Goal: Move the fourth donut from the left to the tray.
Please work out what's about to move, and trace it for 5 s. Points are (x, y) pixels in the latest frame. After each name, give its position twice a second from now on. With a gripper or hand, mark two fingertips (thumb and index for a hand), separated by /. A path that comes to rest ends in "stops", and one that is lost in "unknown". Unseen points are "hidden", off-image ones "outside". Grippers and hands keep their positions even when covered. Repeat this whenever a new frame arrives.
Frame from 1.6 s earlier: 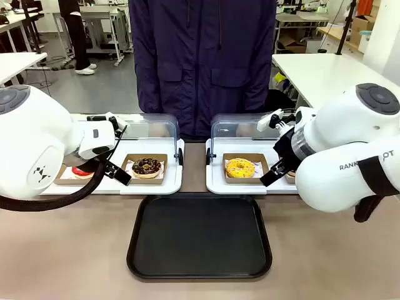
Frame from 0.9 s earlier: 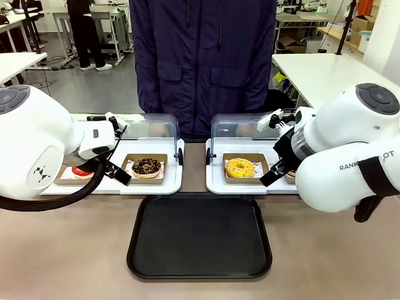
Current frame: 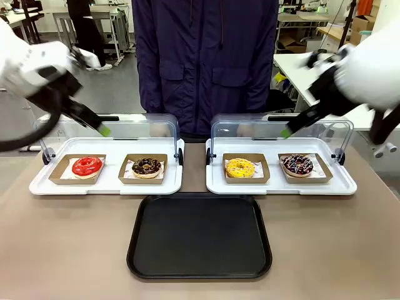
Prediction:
robot's left gripper: (116, 146)/(97, 136) (53, 124)/(48, 116) (7, 129)/(9, 121) outside stops
robot's right gripper: (297, 130)/(277, 139) (369, 109)/(360, 115) outside stops

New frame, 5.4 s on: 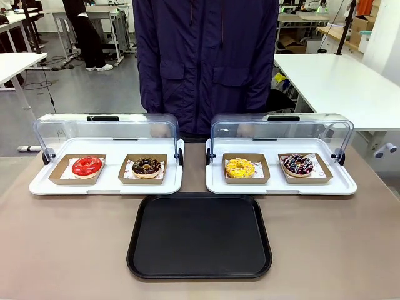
hand on the left: (168, 136)/(162, 142) (168, 136)/(162, 142) (169, 136)/(162, 142) (169, 136)/(162, 142) (169, 136)/(162, 142) (168, 136)/(162, 142) (168, 136)/(161, 142) (166, 136)/(160, 142) (164, 136)/(158, 142) (155, 136)/(149, 142) (144, 136)/(138, 142)
hand on the right: (239, 136)/(244, 142) (239, 136)/(244, 142) (239, 136)/(245, 142) (239, 136)/(245, 142) (239, 136)/(245, 142) (239, 136)/(245, 142) (244, 131)/(248, 139) (308, 76)/(306, 94) (307, 99)/(309, 118) (305, 103)/(308, 119) (304, 104)/(308, 119)

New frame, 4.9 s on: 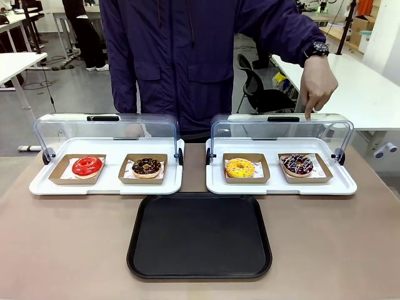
hand on the left: (143, 136)/(137, 142) (148, 136)/(142, 142) (159, 136)/(153, 142) (166, 136)/(160, 142) stops
robot's right gripper: outside outside (378, 111)/(380, 125) (352, 142)/(359, 165) (335, 159)/(342, 184) (335, 159)/(342, 184) (327, 160)/(334, 183) (321, 161)/(329, 183) (318, 164)/(326, 185) (321, 176)/(321, 177) (322, 174)/(324, 181)

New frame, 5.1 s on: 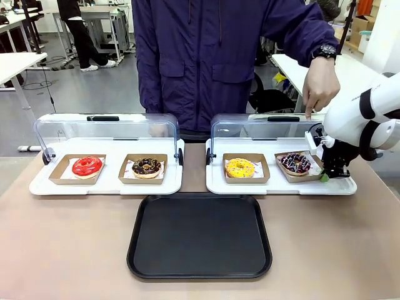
chocolate sprinkle donut in cardboard box: (300, 166) (302, 164) (303, 158) (304, 152) (295, 158) (273, 157) (233, 180) (207, 212) (199, 220) (197, 224) (197, 224)
hand on the right: (305, 104)/(308, 119) (289, 97)/(292, 111) (267, 114)/(271, 125) (245, 132)/(250, 139) (241, 136)/(246, 142) (240, 136)/(246, 142) outside outside (239, 136)/(245, 142) stops
robot's right gripper: (322, 176)/(324, 181) (323, 179)/(323, 179) (323, 178)/(323, 179) (327, 167)/(327, 167) (319, 174)/(319, 175) (295, 176)/(295, 176) (256, 199)/(256, 200) (232, 232)/(232, 232) (221, 239)/(221, 240) (220, 245)/(220, 249) (219, 238)/(220, 253)

